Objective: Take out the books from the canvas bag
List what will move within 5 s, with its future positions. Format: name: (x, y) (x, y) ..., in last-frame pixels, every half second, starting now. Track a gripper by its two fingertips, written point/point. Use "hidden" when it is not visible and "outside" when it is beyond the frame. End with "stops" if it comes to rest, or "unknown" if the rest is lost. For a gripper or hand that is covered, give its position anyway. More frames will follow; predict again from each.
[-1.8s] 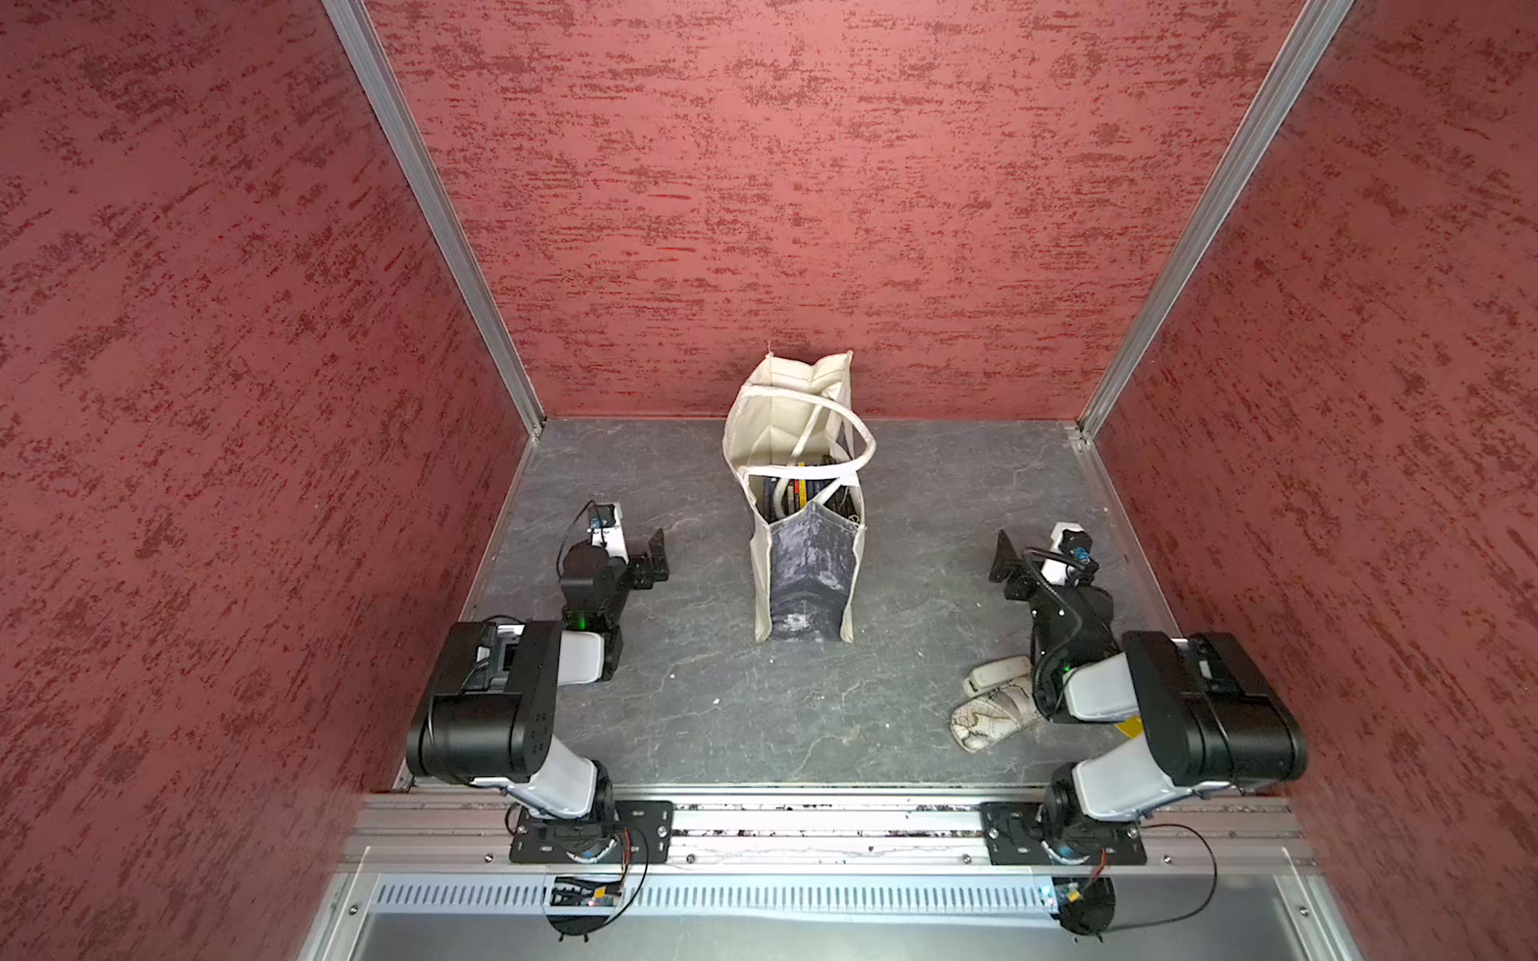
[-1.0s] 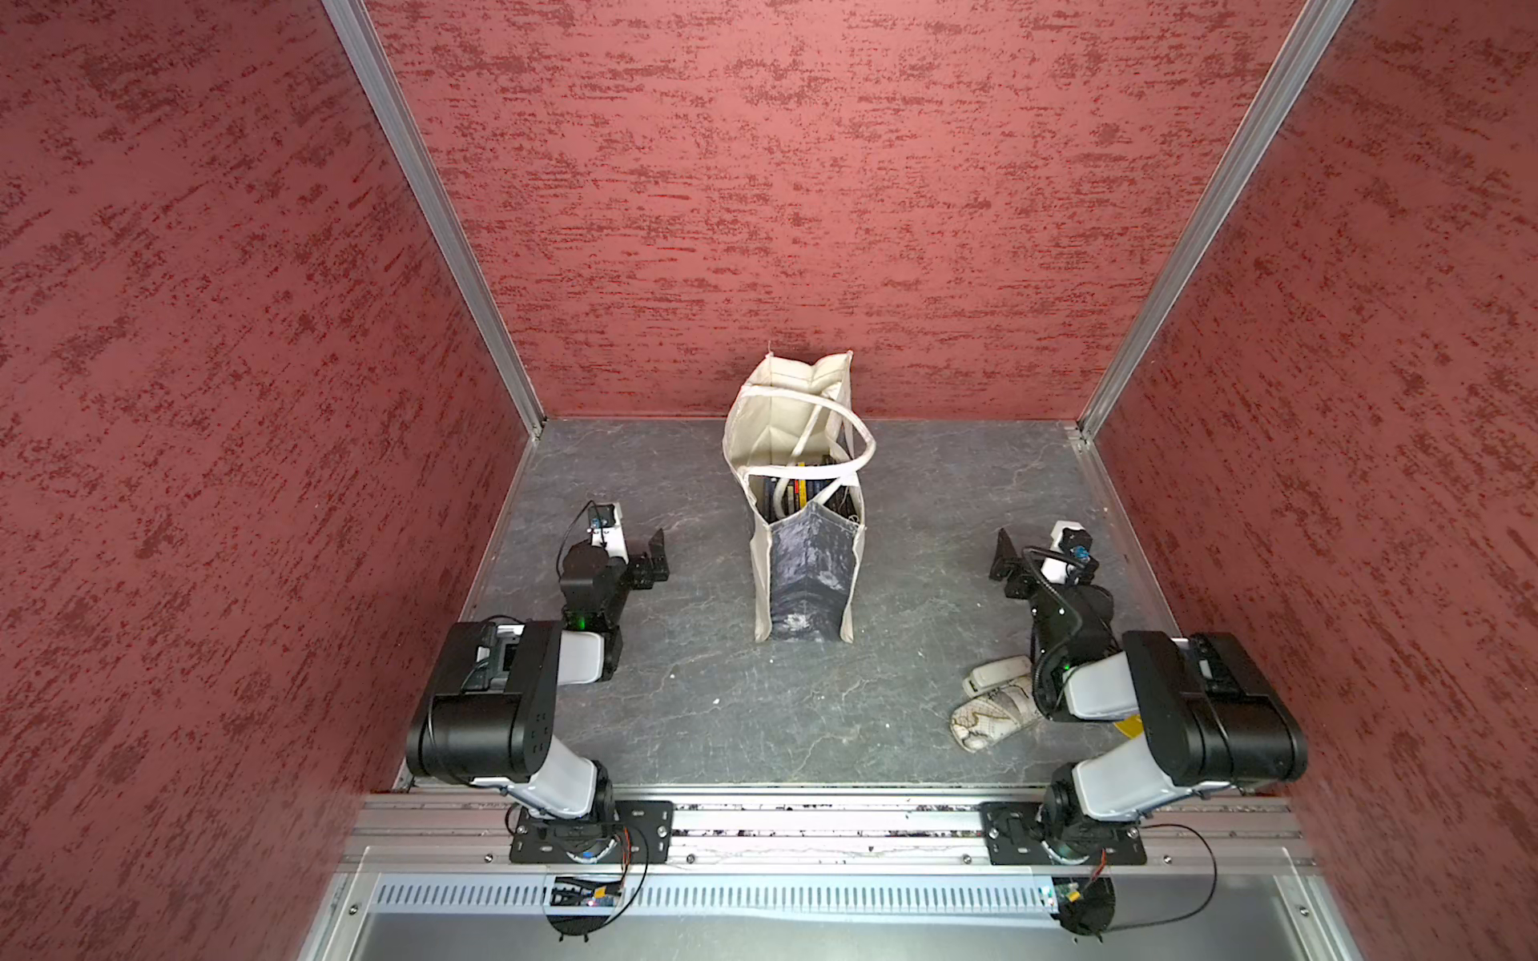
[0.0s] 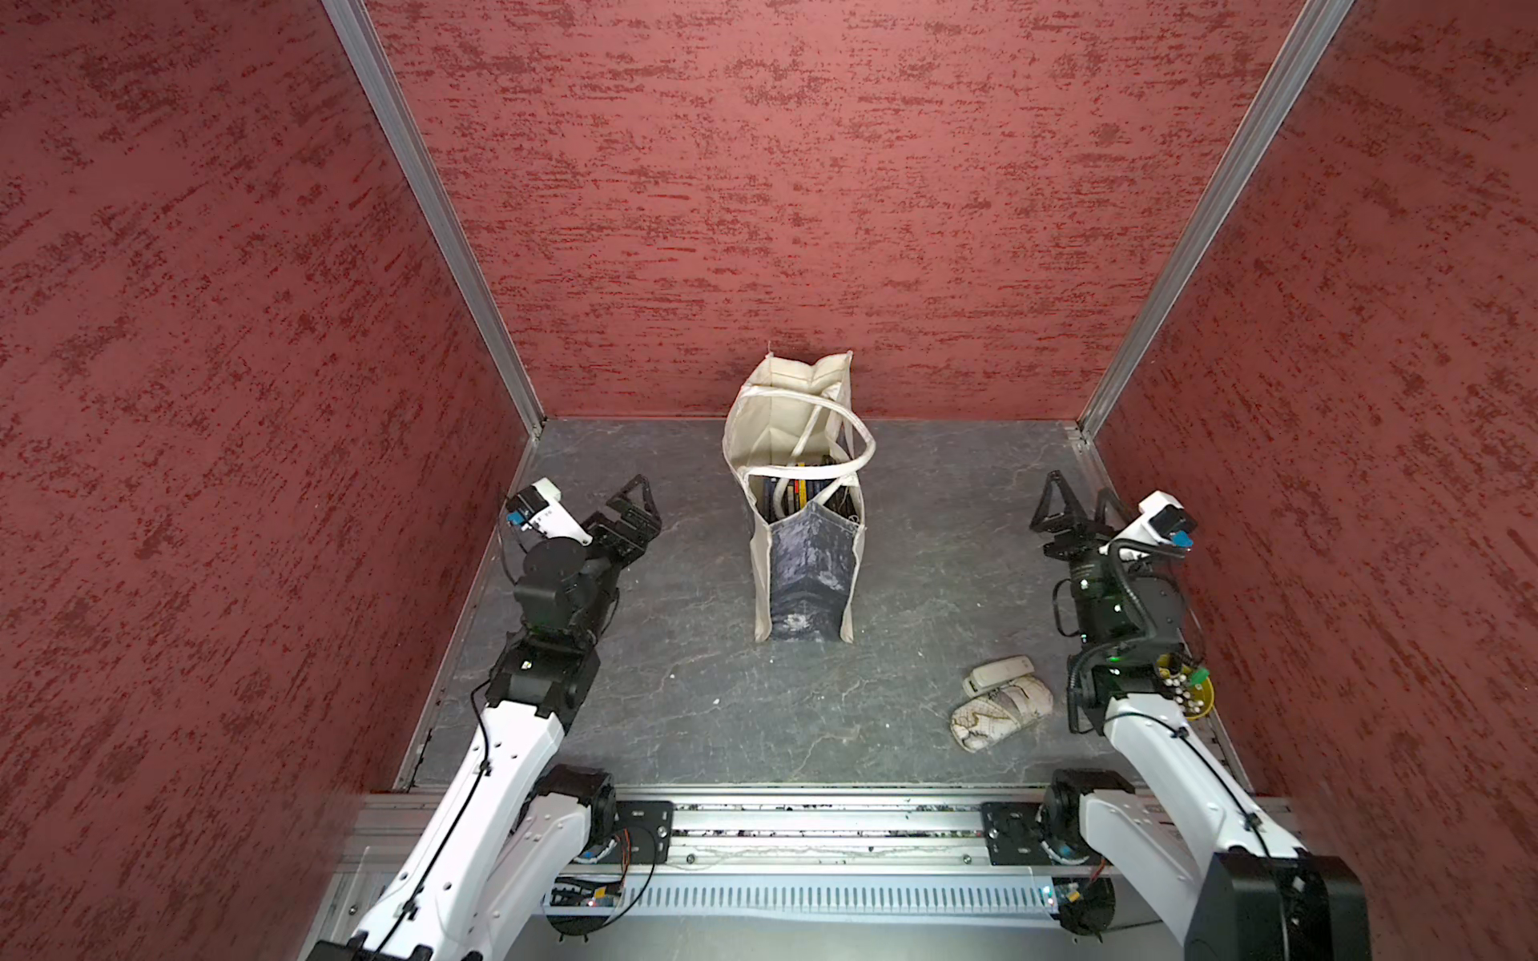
robot's left gripper: (604, 514)/(645, 480) (703, 587)/(744, 526) (768, 589)/(805, 516) (791, 559)/(818, 489) (801, 554)/(812, 522) (739, 519)/(740, 518) (716, 501)/(717, 501) (739, 509)/(740, 509) stops
robot's right gripper: (1053, 471)/(1098, 488) (1001, 483)/(1018, 507) (977, 494)/(999, 515) (965, 497)/(990, 513) (959, 498)/(984, 513) (948, 481)/(974, 493) (860, 476)/(884, 491) (854, 465)/(877, 491) (840, 485)/(864, 509) (755, 362)/(786, 382) (699, 385)/(748, 395)

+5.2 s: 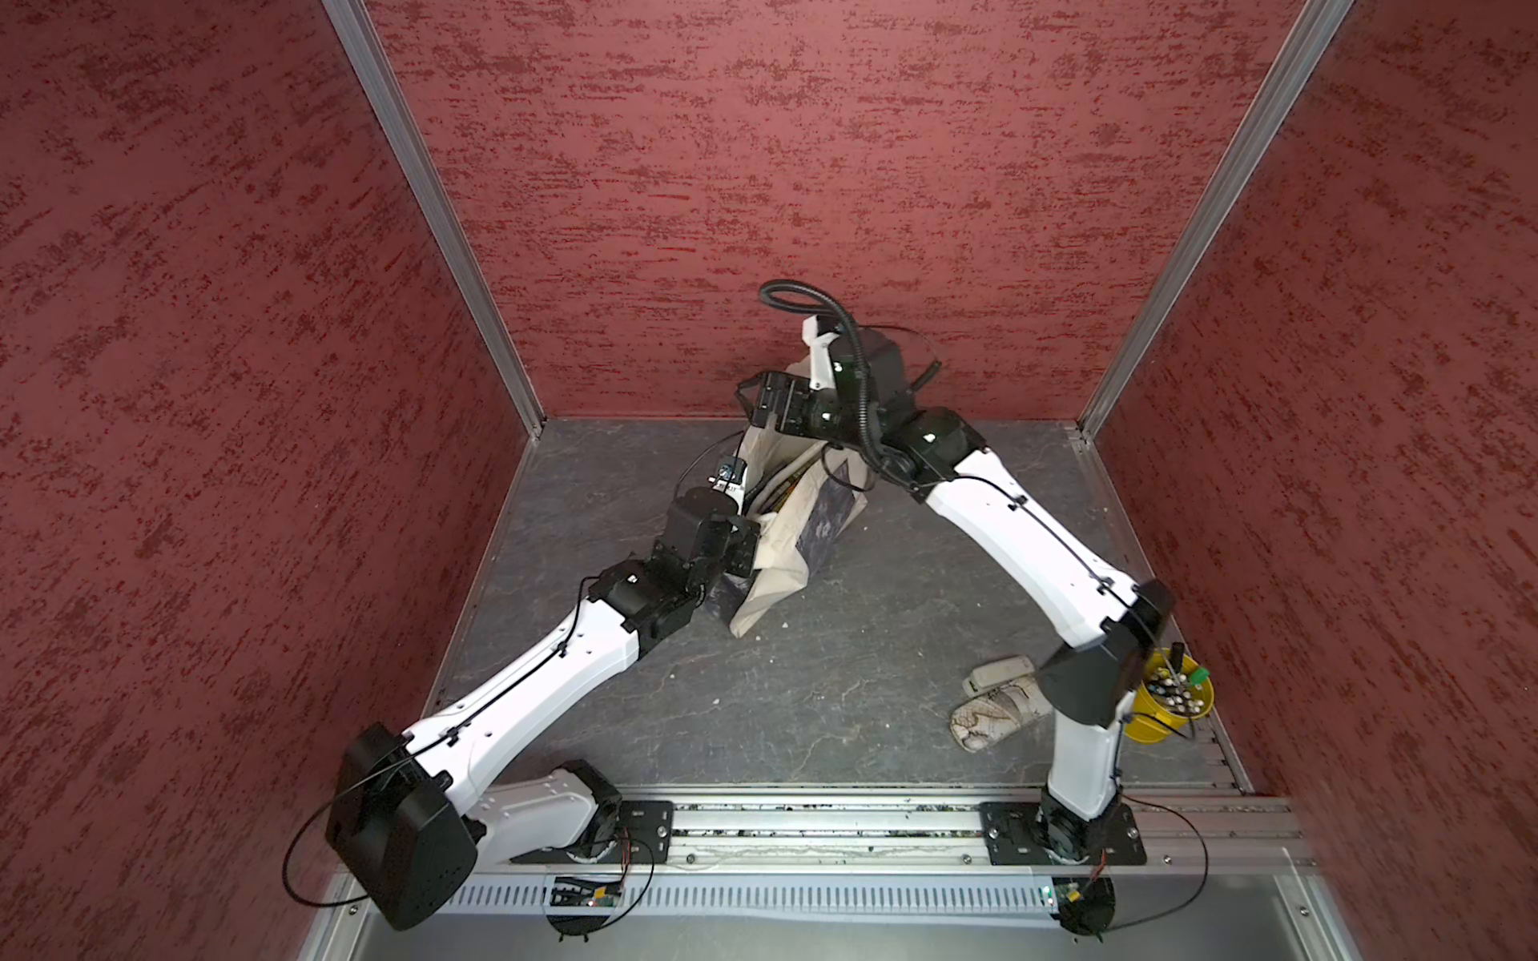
robot's left gripper: (739, 514)/(741, 514) (739, 515)/(740, 515) (739, 511)/(740, 511) (773, 513)/(774, 514) (786, 544)/(787, 545) (764, 515)/(765, 516) (760, 504)/(761, 505) (762, 507)/(763, 508) (754, 504)/(755, 505) (746, 500)/(747, 501) (743, 497)/(744, 498)
robot's right gripper: (747, 384)/(800, 394) (800, 437)/(843, 451) (840, 481)/(842, 482) (875, 577)/(876, 577) (851, 616)/(851, 617) (839, 561)/(842, 563) (847, 567)/(867, 577) (778, 548)/(798, 547) (787, 557)/(788, 557) (833, 640)/(847, 637) (834, 585)/(863, 579)

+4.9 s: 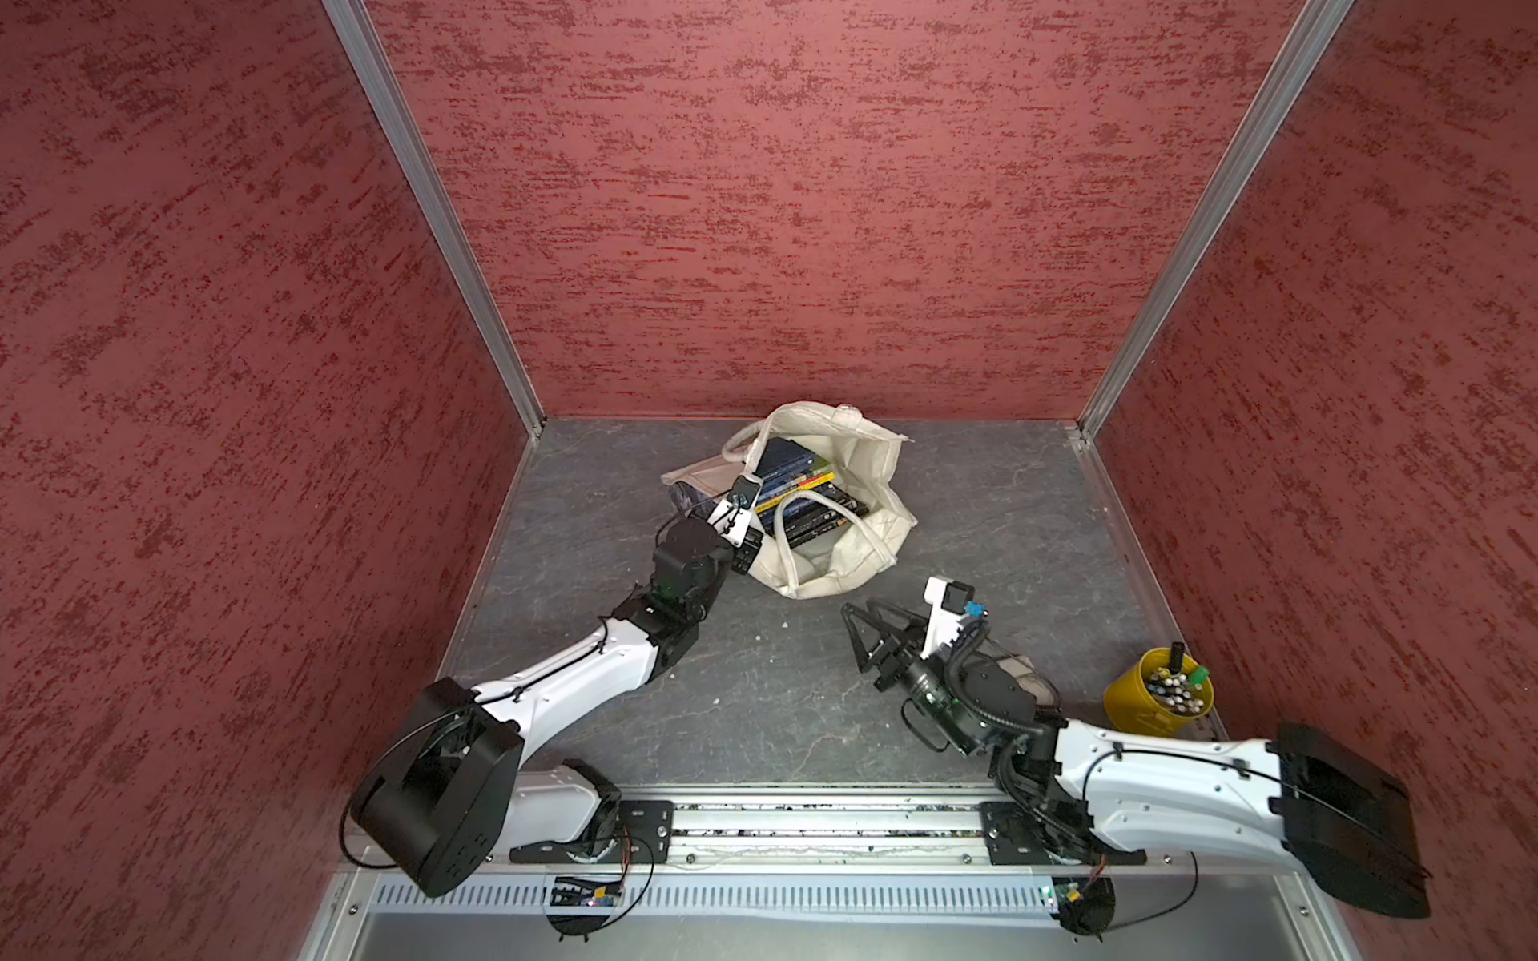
robot's right gripper: (844, 608)/(867, 601) (797, 530)/(836, 522) (816, 515)/(847, 506) (823, 523)/(846, 516) (827, 527)/(850, 520) (842, 521)/(853, 518) (872, 517)/(875, 517) (894, 598)/(897, 597) (885, 632)/(888, 630) (862, 675)/(873, 668) (847, 692)/(898, 663)

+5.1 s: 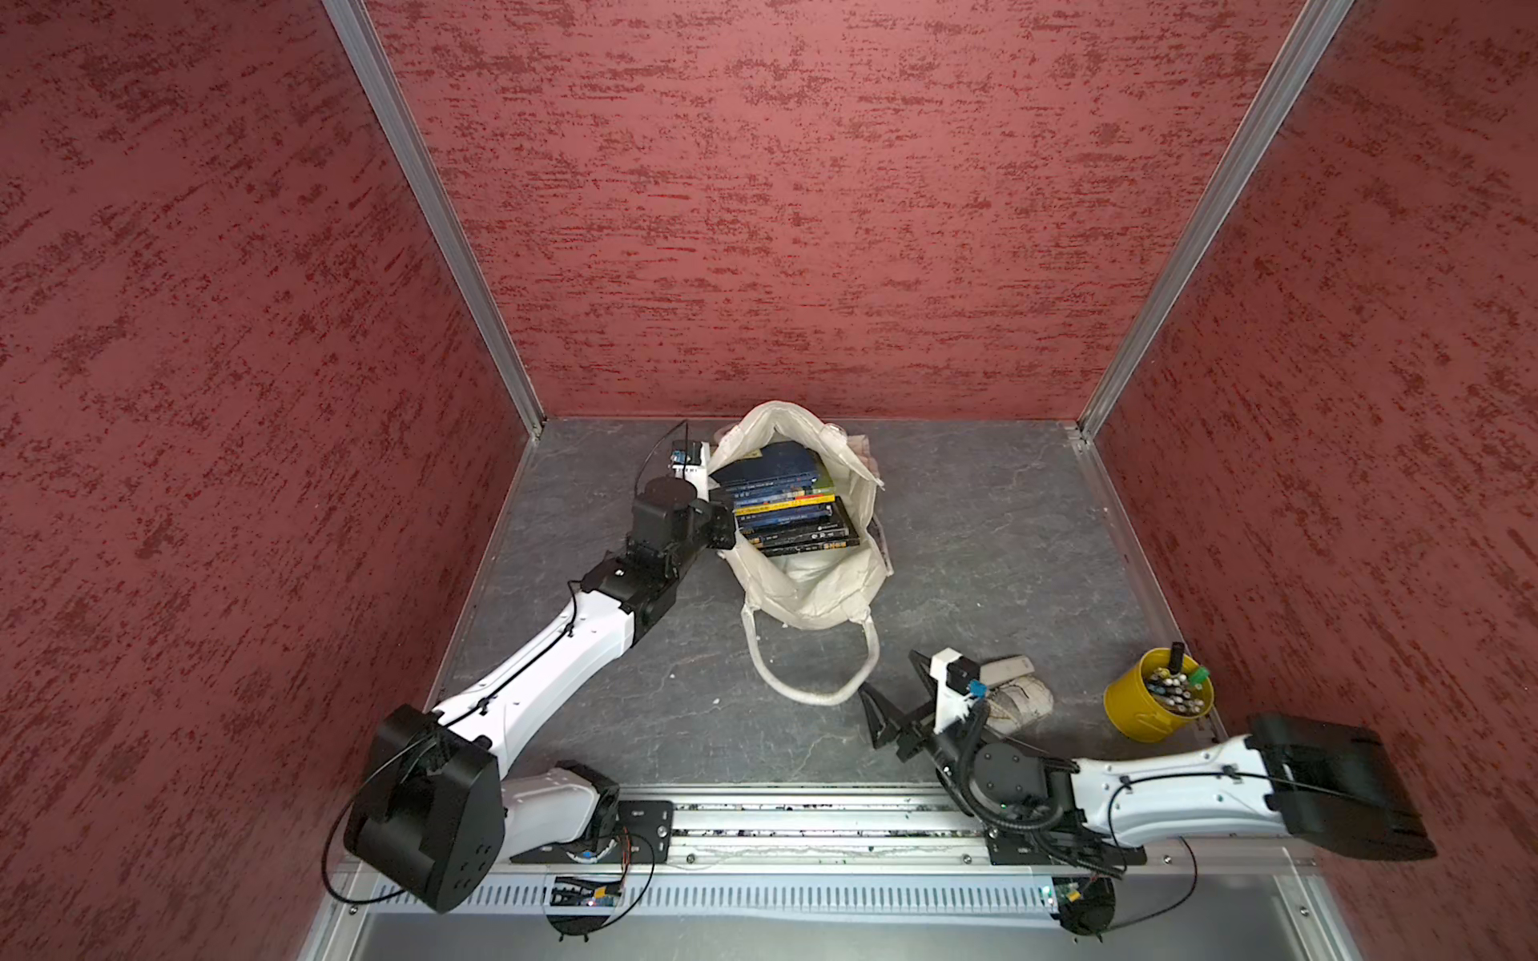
navy book with yellow label: (769, 466) (769, 471) (768, 483) (768, 493) (764, 493) (762, 488) (762, 485) (781, 505) (817, 497) (882, 461) (985, 459)
robot's left gripper: (722, 490)/(723, 491) (718, 489)/(719, 489) (726, 516)/(727, 517) (722, 528)/(723, 529) (717, 521)/(718, 521) (718, 521)/(719, 521) (711, 516)/(712, 516) (708, 513)/(709, 513) (706, 512)/(707, 512) (703, 512)/(704, 512) (714, 517)/(716, 517)
robot's right gripper: (859, 685)/(908, 659) (858, 696)/(904, 663) (773, 599)/(814, 588) (757, 535)/(775, 543) (765, 514)/(777, 523) (753, 491)/(760, 496) (767, 483)/(771, 486) (806, 511)/(808, 513) (841, 504)/(844, 504) (909, 493)/(911, 493) (1002, 472)/(1004, 475)

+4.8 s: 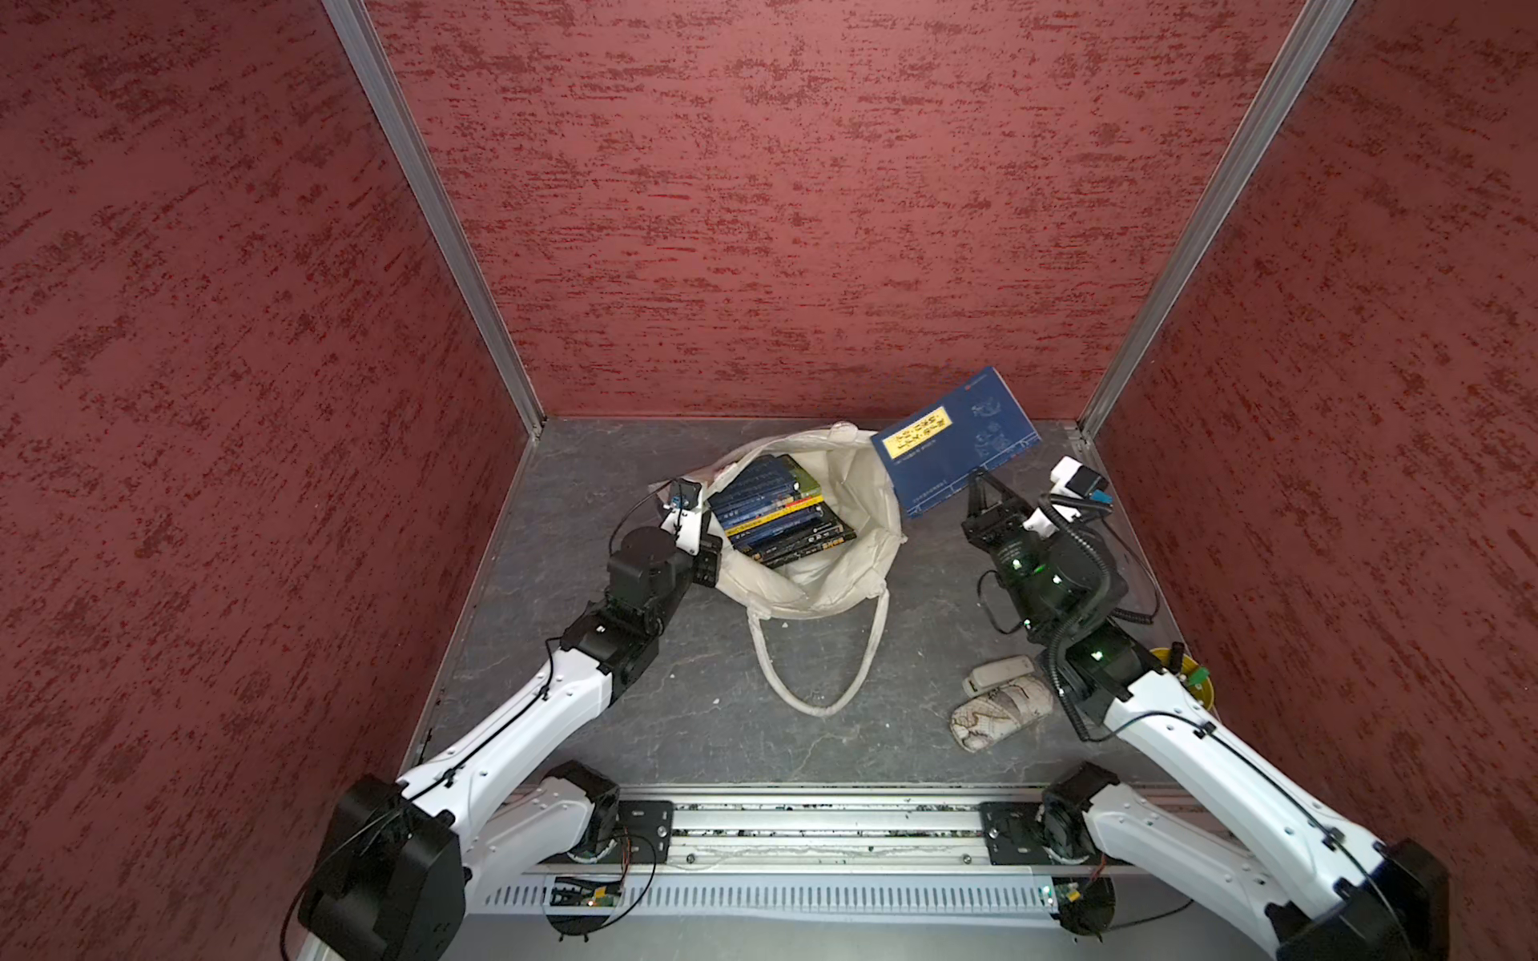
navy book with yellow label: (954, 442) (1031, 485) (1002, 509) (983, 520) stops
robot's left gripper: (707, 513)/(708, 513) (718, 520)/(719, 520) (728, 528)/(729, 528) (733, 532)/(734, 532) (736, 534)/(737, 535) (735, 536)/(736, 536) (739, 542)/(740, 542) stops
robot's right gripper: (972, 471)/(975, 473) (1035, 509)/(1037, 512) (1009, 542)/(1011, 546) (1003, 535)/(1004, 538) (1002, 519)/(1006, 541) (1000, 491)/(1012, 534) (937, 468)/(962, 493) (863, 517)/(895, 524) (784, 576)/(813, 579) (731, 540)/(755, 546) (748, 508)/(766, 518)

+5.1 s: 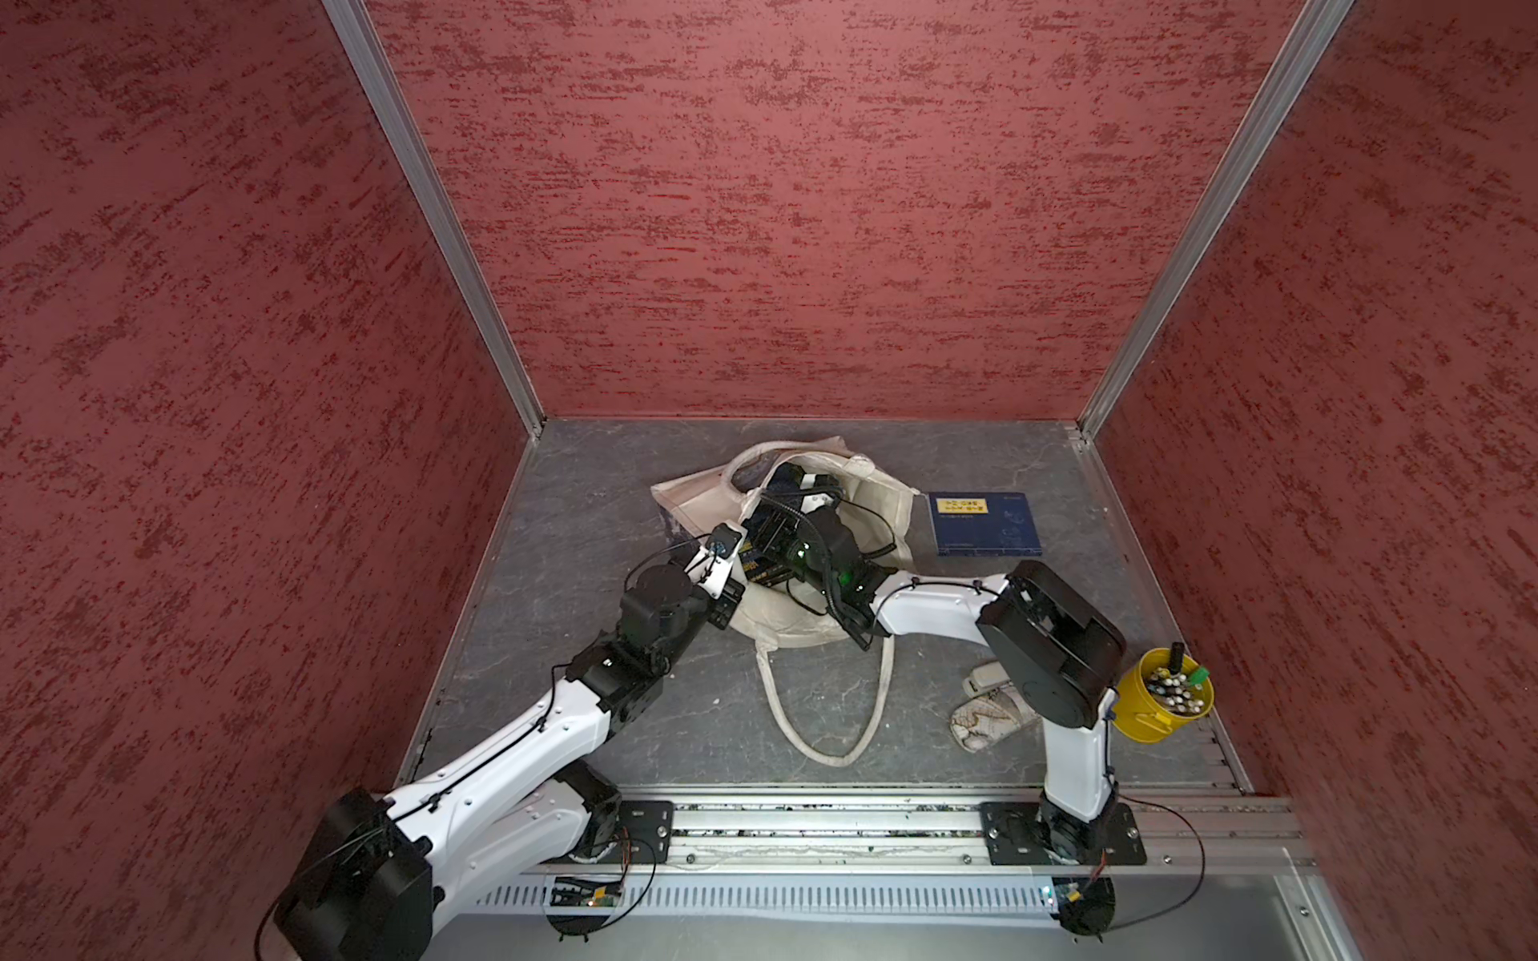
blue book with white text and barcode: (771, 497) (771, 497) (774, 497) (775, 501) (782, 514) (789, 520) (831, 521) (935, 512) (1006, 531) (1002, 565) (994, 583)
robot's right gripper: (749, 508)/(766, 518) (756, 504)/(766, 512) (757, 481)/(766, 490) (753, 484)/(755, 486) (780, 500)/(783, 501) (795, 511)/(798, 512) (826, 542)/(830, 541) (944, 516)/(948, 518) (1019, 549)/(1022, 552) (1006, 583)/(1008, 586) (1000, 592)/(1002, 596)

